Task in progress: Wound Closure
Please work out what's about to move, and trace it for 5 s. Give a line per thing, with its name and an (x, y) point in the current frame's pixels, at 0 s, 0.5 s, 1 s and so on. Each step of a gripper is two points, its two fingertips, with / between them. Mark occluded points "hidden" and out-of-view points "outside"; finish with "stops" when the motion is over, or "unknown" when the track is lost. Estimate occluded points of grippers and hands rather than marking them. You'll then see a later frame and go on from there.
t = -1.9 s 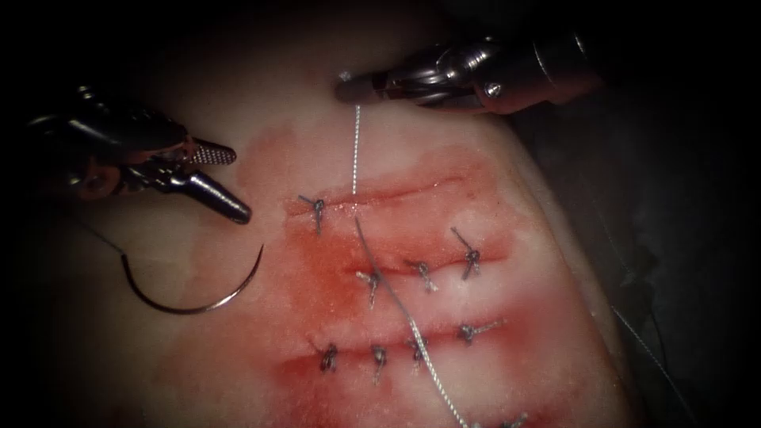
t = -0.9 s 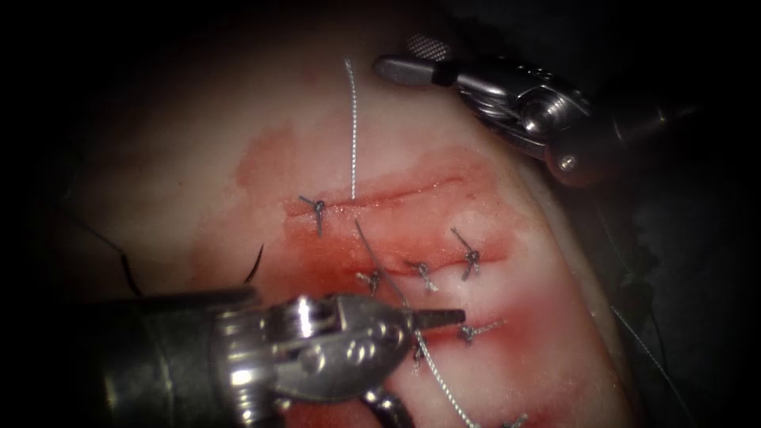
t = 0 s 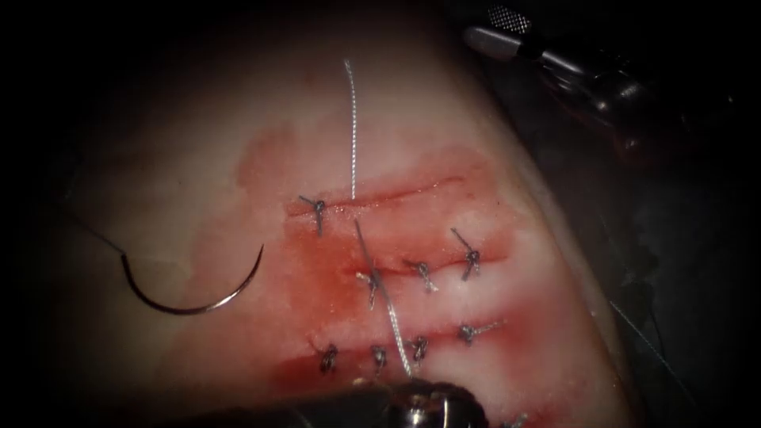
braided suture thread: (367, 250) (415, 254) (410, 184) (295, 140) (295, 133) (322, 126) (334, 125) (333, 123) (338, 118) (334, 117) (332, 120)
left gripper: (458, 426)/(438, 426) (465, 322)/(456, 333) (376, 194)/(376, 209) (287, 99)/(287, 106) (275, 39)/(277, 46) (334, 26)/(336, 31) (357, 29)/(358, 35) (329, 62)/(330, 68) (310, 92)/(311, 99) (300, 108)/(302, 115) (293, 131)/(295, 139)
right gripper: (465, 36)/(490, 12) (463, 39)/(489, 14) (465, 25)/(489, 4) (601, 12)/(618, 0) (366, 81)/(369, 70) (313, 117)/(316, 108) (265, 170)/(273, 135) (256, 175)/(263, 133) (268, 138)/(288, 94) (285, 114)/(315, 78) (302, 92)/(333, 67)

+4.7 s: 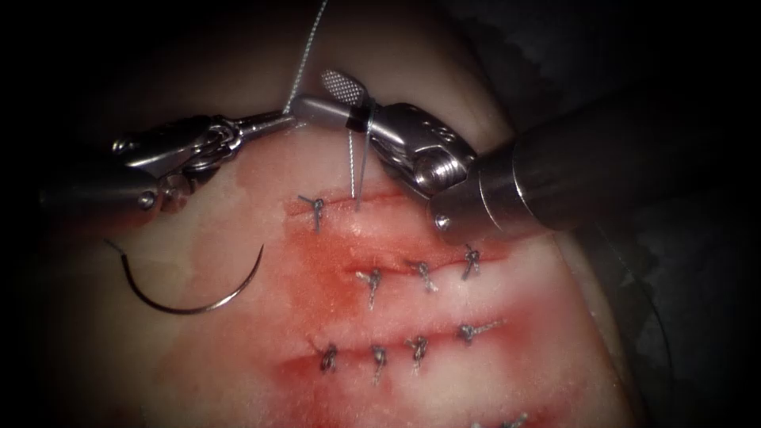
braided suture thread: (332, 118) (336, 123) (354, 129) (352, 131) (351, 133) (342, 132) (337, 130) (335, 131) (336, 135) (339, 140) (344, 145)
left gripper: (297, 113)/(298, 120) (299, 136)/(301, 145) (331, 128)/(332, 137) (341, 104)/(342, 112) (348, 97)/(349, 105) (324, 107)/(325, 115) (307, 122)/(308, 131) (307, 136)/(308, 145) (309, 147)/(311, 157) (312, 157)/(316, 166) (318, 165)/(321, 174)
right gripper: (291, 106)/(326, 75) (306, 94)/(331, 73) (304, 124)/(312, 115) (289, 152)/(293, 144) (269, 171)/(272, 163) (271, 169)/(273, 160) (276, 148)/(281, 138) (288, 137)/(296, 128) (307, 139)/(315, 129) (317, 145)/(327, 136) (323, 154)/(334, 145)

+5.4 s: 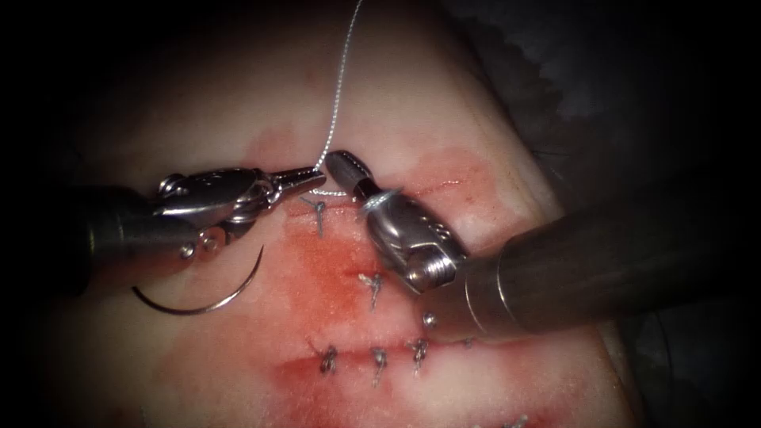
left gripper: (322, 171)/(326, 181) (329, 174)/(332, 184) (336, 178)/(339, 187) (342, 181)/(344, 191) (344, 184)/(346, 194) (341, 180)/(344, 189) (336, 146)/(338, 156) (332, 85)/(334, 92) (329, 24)/(332, 26) (330, 0)/(333, 0) (331, 0)/(334, 0)
right gripper: (328, 160)/(339, 152) (330, 162)/(356, 152) (332, 163)/(373, 152) (333, 170)/(381, 159) (337, 178)/(370, 168) (346, 166)/(357, 160) (347, 164)/(357, 157) (345, 196)/(354, 189) (352, 238)/(358, 229) (353, 255)/(359, 246) (352, 259)/(358, 250)

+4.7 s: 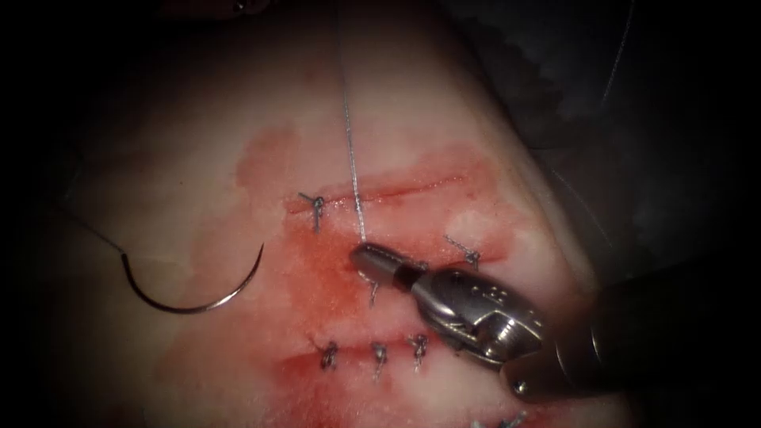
braided suture thread: (350, 141) (349, 143) (348, 145) (345, 147) (337, 149) (335, 149) (345, 144) (354, 140) (349, 135) stops
left gripper: (332, 0)/(334, 0) (331, 0)/(333, 0) (330, 0)/(332, 0) (329, 0)/(331, 0) (325, 0)/(327, 0) (326, 8)/(329, 10) (336, 29)/(339, 33) (347, 50)/(349, 57) (309, 73)/(311, 82) (303, 114)/(306, 122) (319, 134)/(320, 141)
right gripper: (352, 256)/(358, 246) (352, 262)/(358, 252) (351, 268)/(358, 259) (350, 275)/(360, 260) (344, 280)/(372, 243) (340, 255)/(374, 209) (335, 184)/(360, 152) (331, 114)/(347, 95) (332, 94)/(350, 72) (323, 102)/(342, 77) (313, 107)/(333, 76)

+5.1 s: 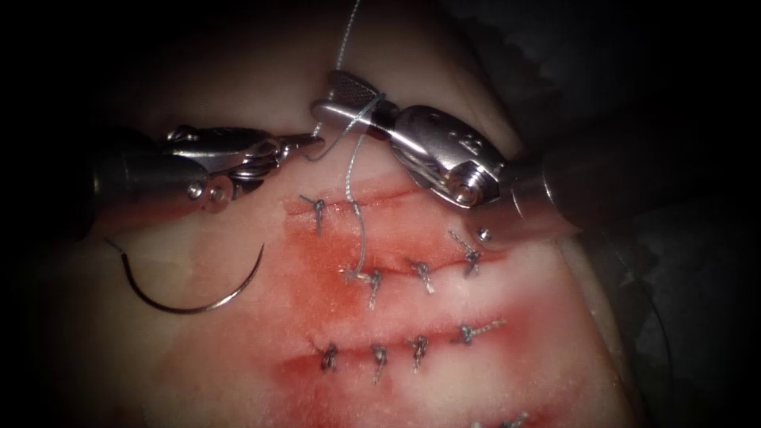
braided suture thread: (347, 140) (351, 140) (365, 147) (371, 154) (372, 159) (371, 170) (373, 174) stops
left gripper: (322, 137)/(323, 144) (339, 135)/(341, 142) (364, 133)/(365, 141) (360, 140)/(361, 147) (361, 143)/(362, 151) (363, 149)/(364, 158) stops
right gripper: (312, 108)/(332, 75) (297, 108)/(303, 97) (312, 144)/(314, 135) (316, 199)/(312, 191) (334, 212)/(327, 205) (358, 243)/(343, 233) (376, 265)/(340, 236) (373, 270)/(337, 241) (360, 267)/(337, 247) (366, 277)/(344, 258) (361, 269)/(347, 258)

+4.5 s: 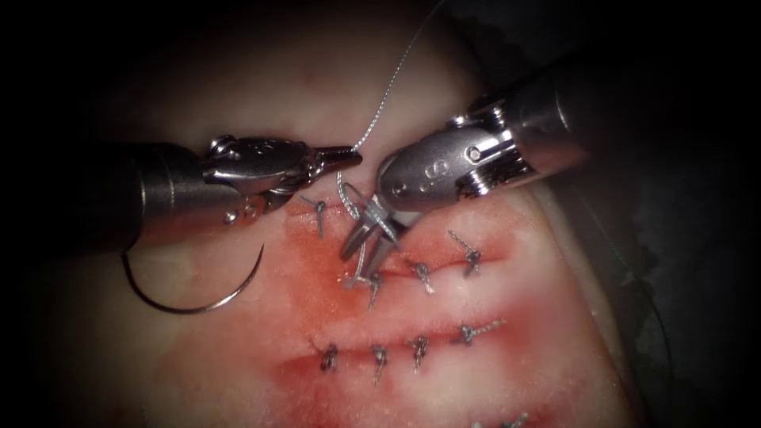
braided suture thread: (372, 180) (371, 177) (370, 169) (372, 160) (385, 161) (397, 162) (397, 196) (433, 241) (422, 266) (412, 241) (413, 243)
left gripper: (360, 152)/(361, 160) (360, 151)/(361, 160) (356, 151)/(357, 161) (348, 168)/(349, 179) (340, 211)/(342, 221) (333, 254)/(334, 264) (348, 308)/(348, 319) (408, 390)/(405, 399) (414, 416)/(412, 418) (398, 368)/(397, 378) (401, 372)/(400, 382)
right gripper: (366, 277)/(344, 258) (361, 269)/(347, 258) (356, 244)/(348, 238) (352, 208)/(346, 201) (352, 194)/(350, 185) (352, 180)/(354, 170) (347, 144)/(350, 134) (352, 147)/(354, 138) (353, 148)/(359, 129) (348, 162)/(370, 108) (337, 177)/(357, 122)

